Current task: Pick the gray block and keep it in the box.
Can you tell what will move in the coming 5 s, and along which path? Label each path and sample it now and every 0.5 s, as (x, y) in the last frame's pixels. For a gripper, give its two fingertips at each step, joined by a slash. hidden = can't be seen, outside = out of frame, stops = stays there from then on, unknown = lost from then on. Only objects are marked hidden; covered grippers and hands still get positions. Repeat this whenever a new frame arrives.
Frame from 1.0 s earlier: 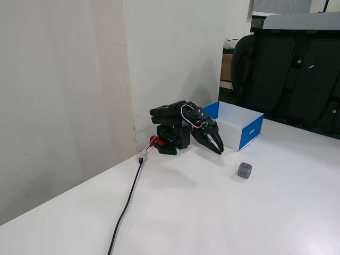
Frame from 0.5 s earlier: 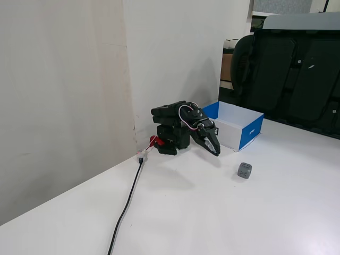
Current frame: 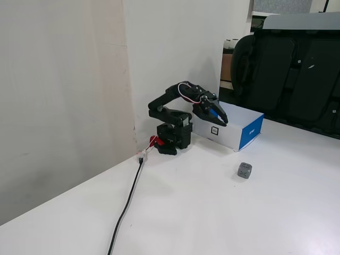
gray block: (244, 171) (244, 171) (244, 171) (244, 168) (244, 155) (244, 141) (240, 120) (233, 94) hidden hidden hidden
black robot gripper: (226, 126)/(227, 123) (230, 133)/(235, 130) (232, 145)/(249, 140) (231, 158)/(255, 155) (234, 152)/(254, 148) (238, 145)/(253, 141) (238, 127)/(249, 122) (236, 102)/(242, 94) (238, 100)/(241, 83) (241, 104)/(242, 98) (237, 118)/(239, 115)

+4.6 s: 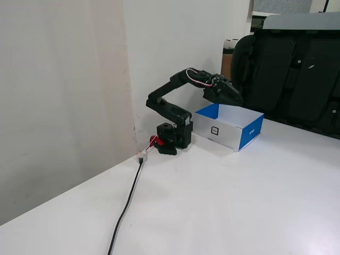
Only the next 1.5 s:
black robot gripper: (241, 105)/(243, 102) (236, 121)/(238, 118) (231, 137)/(233, 134) (227, 149)/(229, 147)

